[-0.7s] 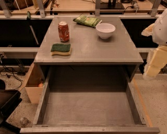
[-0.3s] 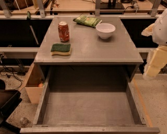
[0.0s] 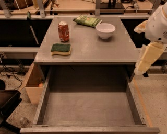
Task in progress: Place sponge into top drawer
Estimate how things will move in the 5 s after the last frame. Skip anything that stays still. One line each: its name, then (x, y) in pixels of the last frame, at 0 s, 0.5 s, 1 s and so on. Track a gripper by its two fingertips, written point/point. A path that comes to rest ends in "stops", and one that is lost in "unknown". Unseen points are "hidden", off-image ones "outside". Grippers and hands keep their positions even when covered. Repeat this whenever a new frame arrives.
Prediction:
robot gripper: (138, 73)/(135, 30) (111, 58)/(111, 21) (98, 52)/(99, 17) (91, 50)/(93, 17) (83, 52)/(86, 21) (80, 56)/(83, 31) (75, 58)/(80, 35) (71, 59)/(75, 38) (66, 59)/(70, 40) (63, 57)/(66, 43) (61, 55)/(64, 44)

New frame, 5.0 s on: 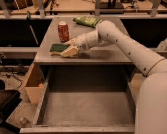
green and yellow sponge: (60, 49) (59, 49) (59, 49) (59, 49) (60, 50) (73, 58) (86, 65) (96, 73) (101, 79) (105, 85) (107, 93)
robot gripper: (61, 55)/(64, 44) (61, 54)/(64, 44) (61, 54)/(64, 44) (61, 54)/(64, 44) (62, 55)/(64, 44) (75, 64)/(78, 51) (88, 73)/(92, 57) (98, 81)/(103, 64) (103, 85)/(106, 71) (106, 91)/(109, 79) (108, 99)/(111, 87)

